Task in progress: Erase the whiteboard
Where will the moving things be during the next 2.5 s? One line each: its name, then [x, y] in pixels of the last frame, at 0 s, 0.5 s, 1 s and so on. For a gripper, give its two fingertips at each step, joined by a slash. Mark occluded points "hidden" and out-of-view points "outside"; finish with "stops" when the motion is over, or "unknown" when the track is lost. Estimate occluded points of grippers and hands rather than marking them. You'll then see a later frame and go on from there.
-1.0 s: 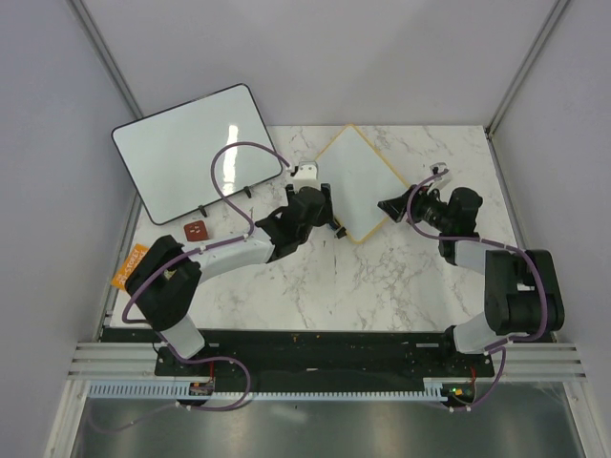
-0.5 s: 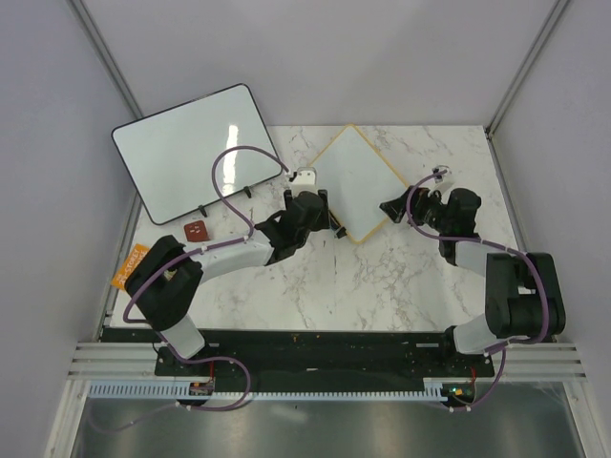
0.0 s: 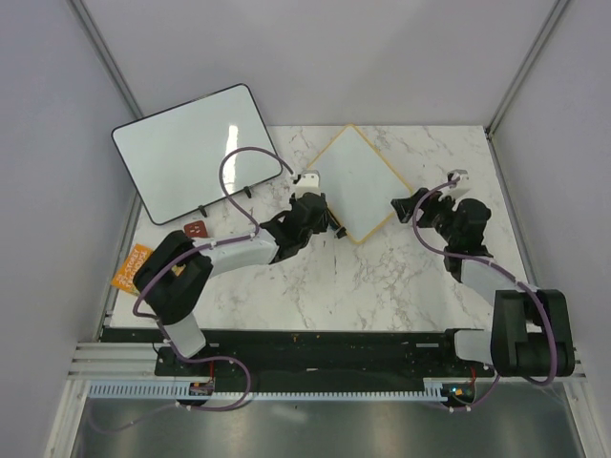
robot's left gripper: [312, 213]/[323, 213] [329, 213]/[329, 213] [335, 214]/[335, 214] [319, 227]/[319, 227] [286, 247]/[287, 247] [266, 248]/[292, 250]
robot's right gripper: [394, 200]/[419, 200] [415, 197]/[415, 197] [416, 197]/[416, 197] [418, 196]/[418, 196] [411, 199]/[414, 199] [403, 219]/[431, 216]

